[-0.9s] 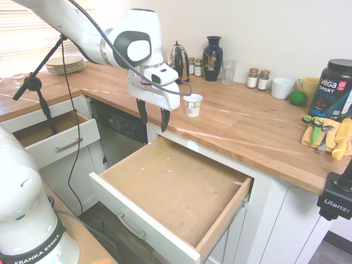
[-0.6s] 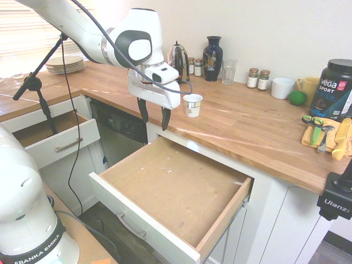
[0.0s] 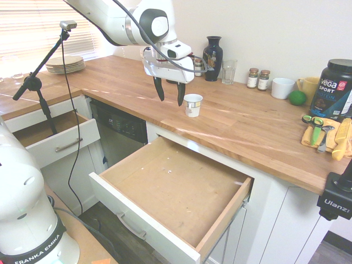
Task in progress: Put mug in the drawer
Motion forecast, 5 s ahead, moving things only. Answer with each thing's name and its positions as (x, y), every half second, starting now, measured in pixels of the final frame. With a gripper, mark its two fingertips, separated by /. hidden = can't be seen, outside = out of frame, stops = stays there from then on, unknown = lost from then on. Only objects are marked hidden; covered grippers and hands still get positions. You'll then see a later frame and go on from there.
gripper: (180, 105)/(164, 100) (188, 93)/(173, 90) (193, 96)/(178, 93) (191, 107)/(177, 103) (189, 111)/(175, 107) (189, 113)/(175, 108) (186, 114)/(177, 110) (184, 113)/(178, 111) (183, 111)/(183, 111) (187, 106)/(187, 106) (183, 101)/(183, 101)

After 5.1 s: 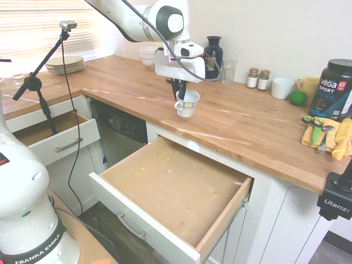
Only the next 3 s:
white patterned mug: (186, 103) (177, 124) (173, 158) (177, 177) (179, 189) stops
gripper: (181, 102)/(181, 102) (171, 124)/(171, 124) (167, 155)/(167, 155) (171, 179)/(171, 179) (171, 186)/(171, 186) (171, 186)/(171, 186) (175, 185)/(172, 183)

